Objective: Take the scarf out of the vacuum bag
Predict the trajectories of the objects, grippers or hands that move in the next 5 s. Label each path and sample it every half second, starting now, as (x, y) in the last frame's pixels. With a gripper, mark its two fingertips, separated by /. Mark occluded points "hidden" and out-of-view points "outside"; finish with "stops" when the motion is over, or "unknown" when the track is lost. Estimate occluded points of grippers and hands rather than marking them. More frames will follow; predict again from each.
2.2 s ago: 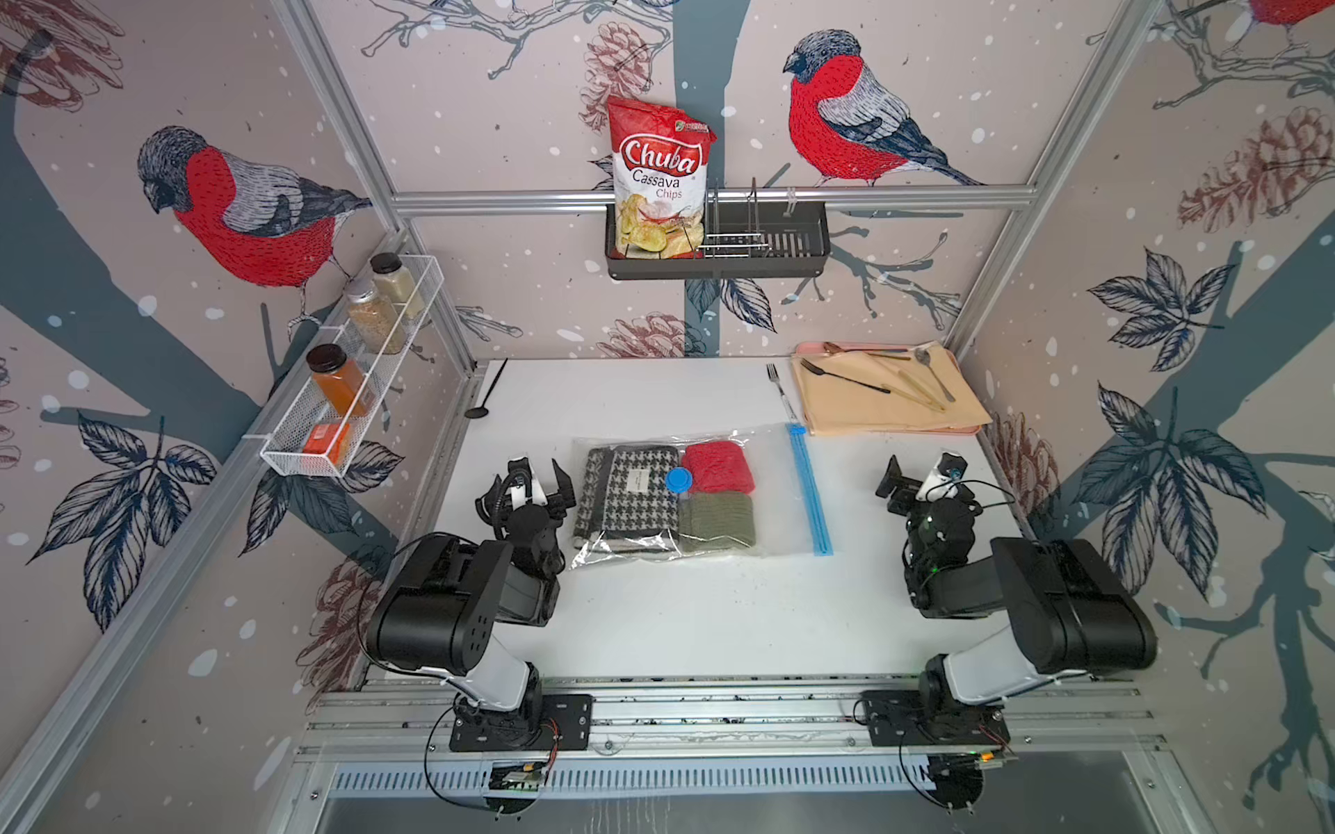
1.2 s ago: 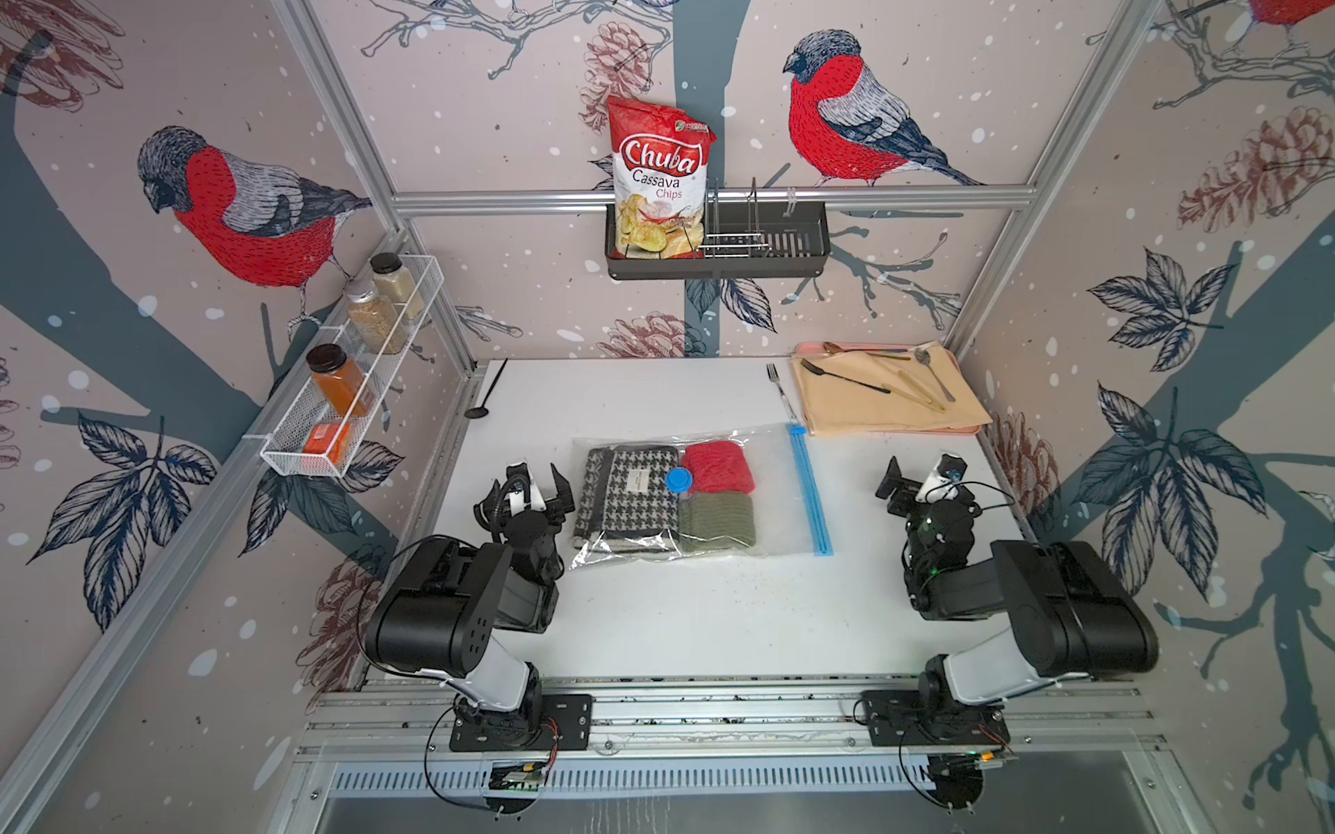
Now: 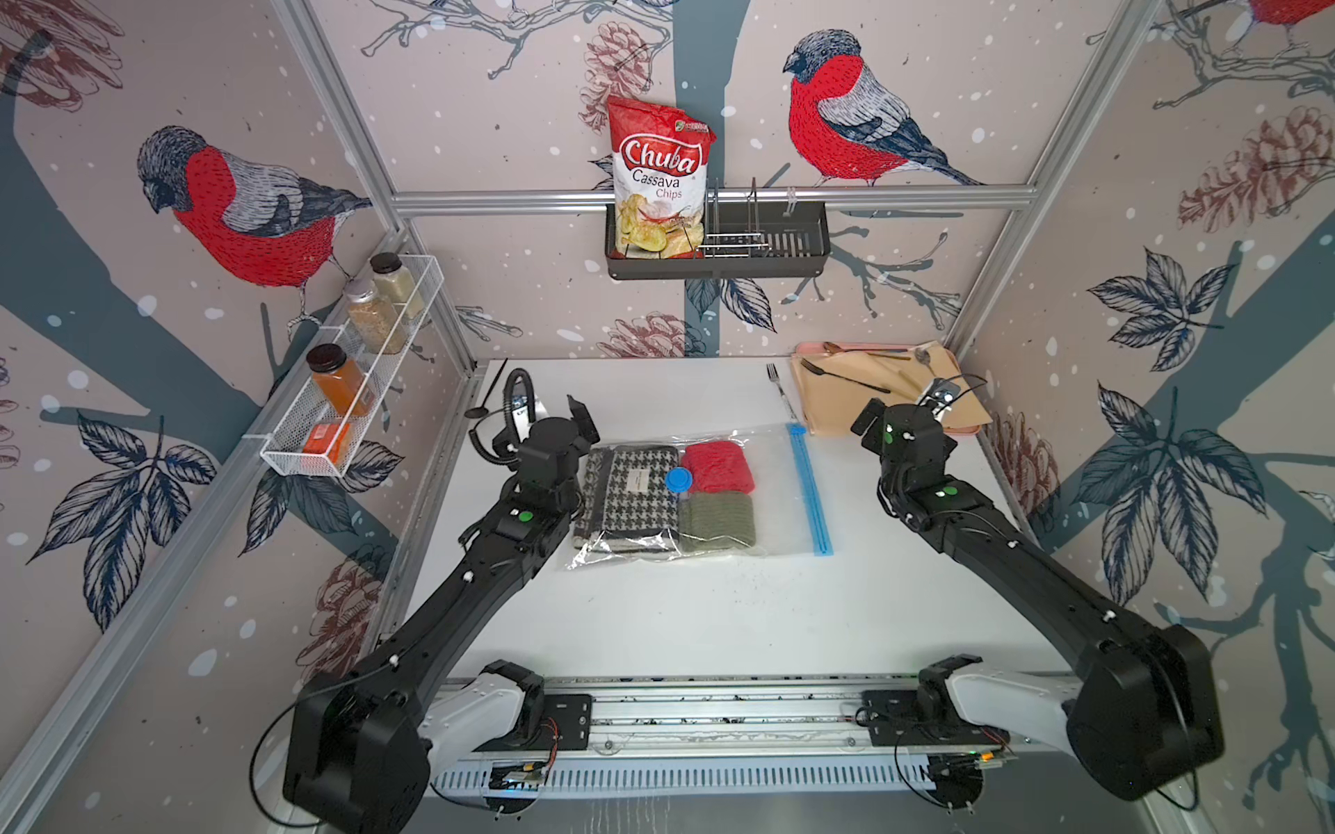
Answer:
robot's left gripper: (514, 421)/(569, 399) (558, 431)/(609, 416) (563, 408)/(616, 394) (545, 426)/(600, 408) (560, 439)/(613, 420) (561, 433)/(613, 414) (592, 446)/(639, 430) (601, 452)/(647, 435) (562, 450)/(603, 430) (537, 484)/(559, 464) (554, 483)/(572, 465)
robot's right gripper: (876, 401)/(927, 427) (838, 404)/(888, 421) (830, 410)/(881, 425) (827, 416)/(877, 430) (827, 426)/(877, 440) (812, 436)/(844, 444) (813, 457)/(831, 463) (802, 463)/(818, 469) (802, 464)/(818, 470) (806, 477)/(822, 486) (807, 472)/(821, 482)

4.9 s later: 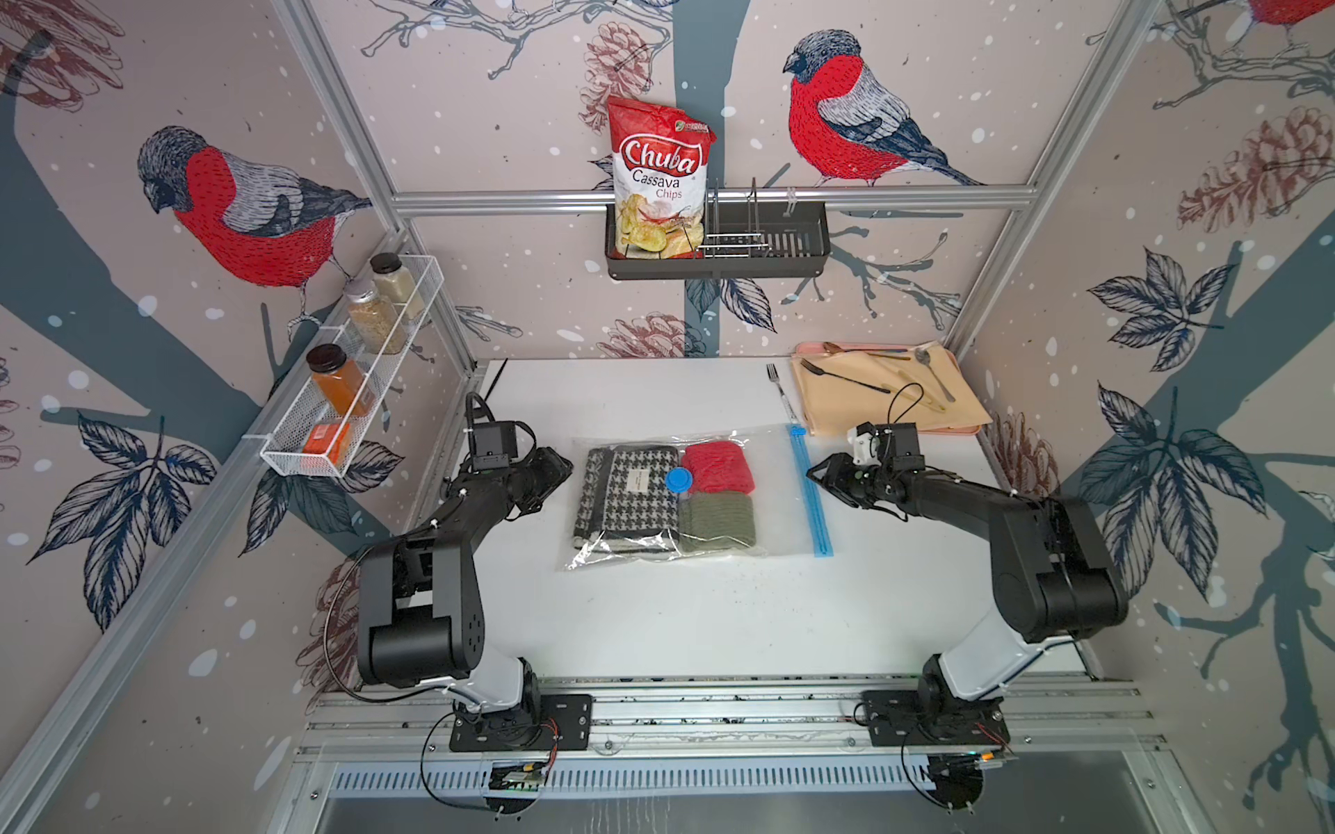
clear vacuum bag with blue zipper: (699, 494) (699, 494) (699, 494) (698, 495) (694, 496) (693, 496) (693, 496) (692, 492) (701, 483) (734, 465) (748, 452)
red knitted cloth: (718, 467) (718, 467) (718, 467) (716, 467) (713, 467) (711, 467) (711, 467) (711, 466) (716, 462) (740, 456) (759, 450)
olive green folded cloth: (718, 521) (718, 521) (718, 521) (718, 521) (715, 520) (713, 519) (713, 519) (713, 519) (718, 516) (739, 505) (756, 498)
black-and-white houndstooth scarf: (630, 498) (630, 498) (630, 498) (629, 497) (625, 496) (624, 496) (624, 496) (629, 489) (651, 469) (706, 443) (734, 434)
robot's left gripper: (553, 481)/(571, 464) (562, 496)/(577, 480) (574, 497)/(583, 487) (579, 485)/(580, 484) (576, 482)/(576, 482) (575, 487)/(576, 486) (575, 489)/(576, 488) (581, 471)/(581, 470) (608, 429)/(609, 429) (700, 374)/(701, 374) (735, 330)/(736, 330)
robot's right gripper: (807, 473)/(821, 483) (804, 467)/(816, 477) (802, 469)/(813, 479) (801, 472)/(812, 483) (807, 474)/(818, 486) (800, 482)/(808, 492) (798, 483)/(800, 486) (793, 483)/(794, 483) stops

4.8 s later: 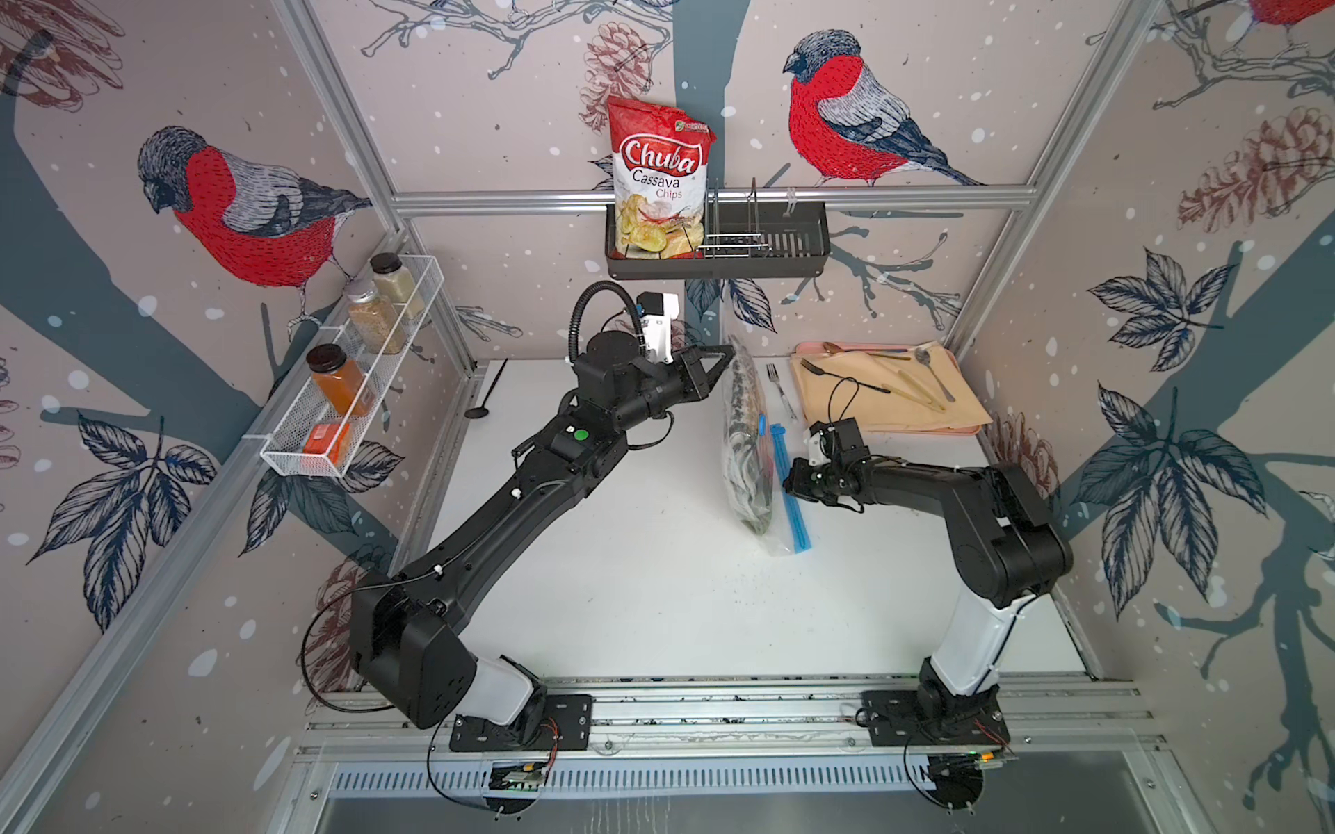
clear vacuum bag with blue zipper: (755, 452) (740, 452) (704, 470) (680, 486) (680, 487) (680, 488) (678, 480) (709, 434) (701, 461) (693, 488) (675, 498)
red knitted cloth: (761, 452) (757, 447) (744, 451) (734, 458) (736, 461) (738, 463) (734, 461) (747, 442) (733, 453) (720, 465) (718, 472)
olive green folded cloth: (757, 498) (755, 497) (744, 501) (736, 507) (737, 511) (738, 513) (732, 511) (747, 496) (735, 506) (724, 515) (722, 524)
black-and-white houndstooth scarf: (743, 432) (724, 437) (679, 463) (649, 484) (650, 485) (651, 486) (649, 475) (705, 430) (680, 458) (655, 486) (645, 496)
robot's left gripper: (732, 348)/(732, 348) (734, 320)/(735, 320) (665, 306)/(665, 306) (558, 427)/(576, 418) (549, 486)/(567, 472) (564, 493)/(574, 485) (571, 460)/(571, 459) (663, 360)/(664, 360) (711, 352)/(711, 352) (604, 437)/(605, 437) (545, 481)/(571, 472)
robot's right gripper: (785, 487)/(786, 487) (783, 485)/(784, 485) (782, 482)/(783, 482) (782, 484)/(783, 485) (784, 488)/(785, 489) (784, 490)/(785, 491) (782, 489)/(783, 490) (772, 489)/(772, 489) (763, 488)/(764, 489) (761, 492)/(761, 492) (753, 501)/(754, 501)

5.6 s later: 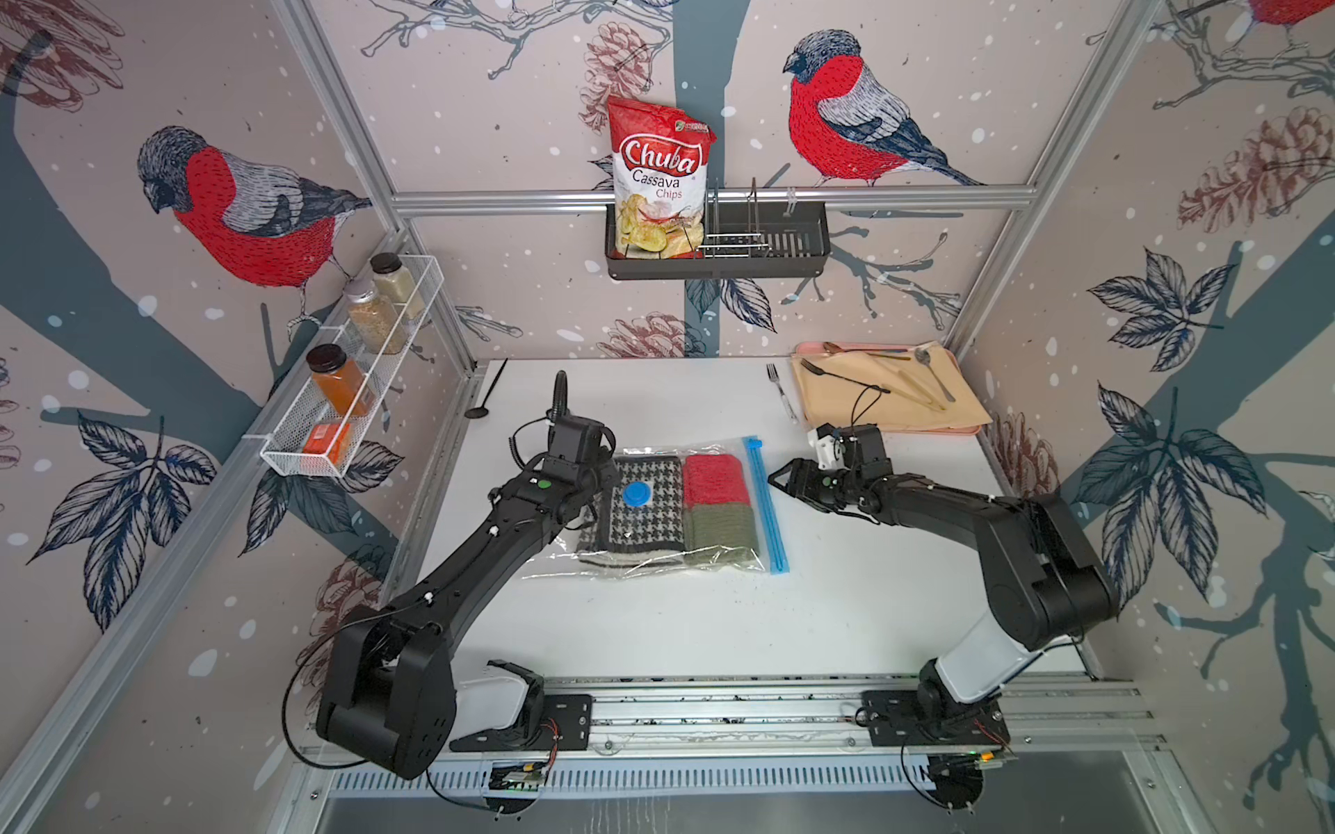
robot's left gripper: (593, 465)/(601, 462) (634, 495)/(641, 491) (641, 487)/(648, 484) (666, 469)/(674, 467) (680, 490)/(681, 490) stops
robot's right gripper: (768, 480)/(788, 490) (765, 480)/(779, 488) (762, 481)/(778, 489) (771, 475)/(780, 480) (781, 476)/(782, 476) (771, 484)/(771, 485) (766, 484)/(771, 487) (747, 475)/(761, 486) (729, 473)/(742, 485) (725, 477)/(728, 480) (743, 484)/(744, 485)

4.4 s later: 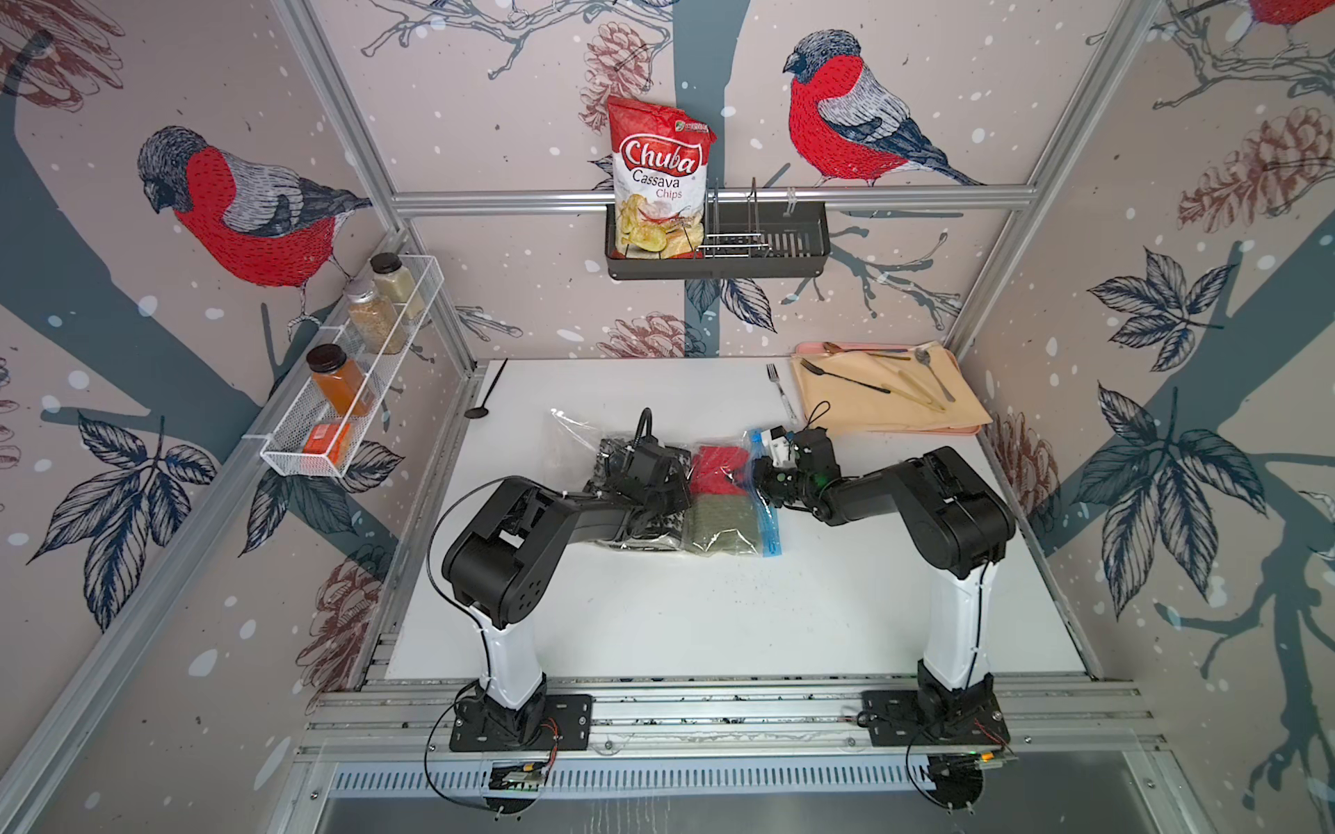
red knitted cloth: (722, 469) (726, 473) (747, 479) (773, 483) (820, 481) (862, 486) (882, 486) (887, 485) (890, 488) stops
robot's right gripper: (725, 476)/(730, 481) (737, 481)/(738, 482) (760, 485)/(761, 486) (780, 489)/(782, 489) (812, 485)/(814, 486) (887, 495)/(889, 497) (881, 496)/(883, 498) (907, 501)/(909, 503) (899, 486)/(921, 515) (934, 471)/(969, 514) (845, 474)/(846, 475)

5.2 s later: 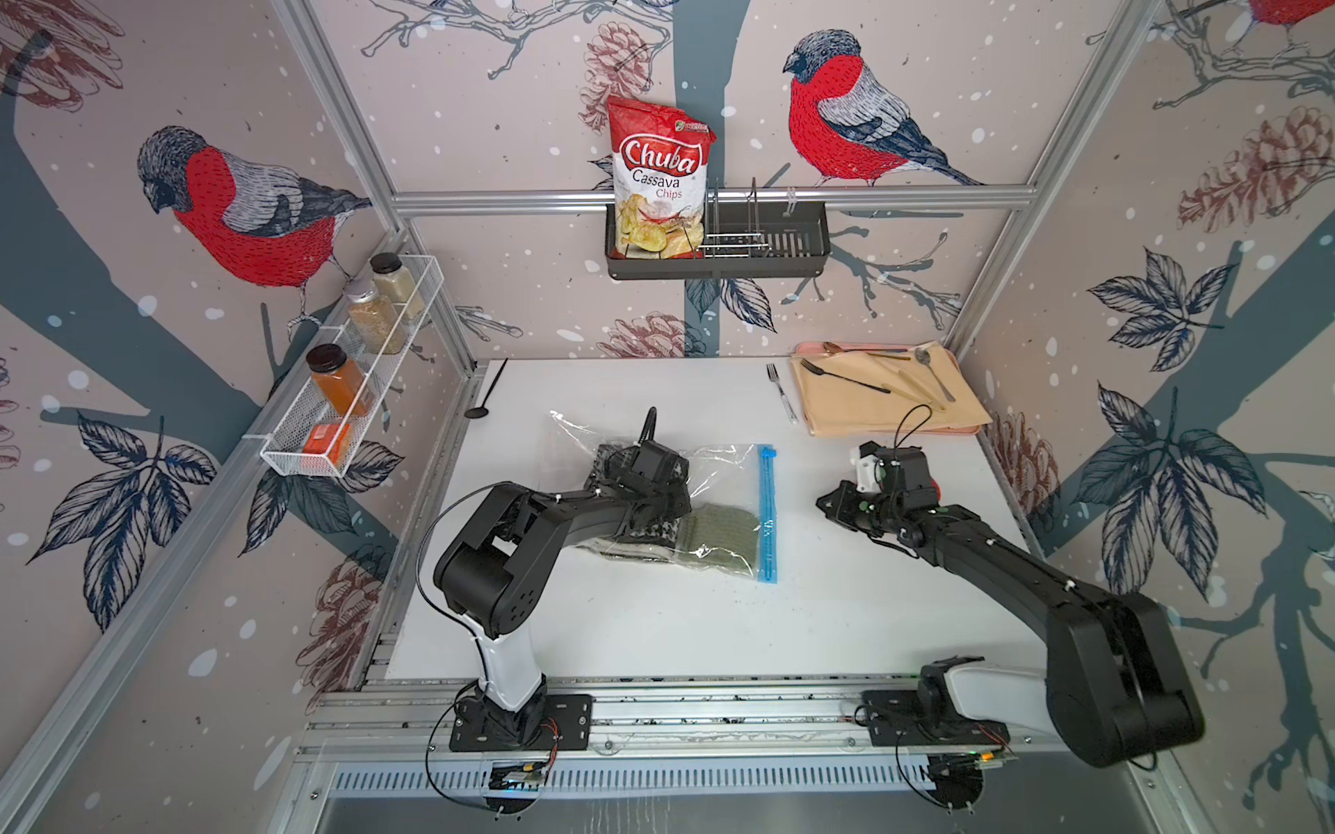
clear vacuum bag with blue zipper: (663, 500) (663, 500) (663, 500) (663, 498) (661, 494) (662, 492) (663, 495) (663, 499) (659, 504) (649, 513) (642, 518)
robot's right gripper: (818, 502)/(818, 502) (782, 531)/(782, 531) (760, 530)/(769, 535) (747, 525)/(759, 535) (736, 521)/(747, 533) (729, 512)/(736, 522) (743, 513)/(744, 514) (752, 509)/(753, 510) (759, 511)/(760, 512) (752, 516)/(753, 517) (748, 515)/(750, 515)

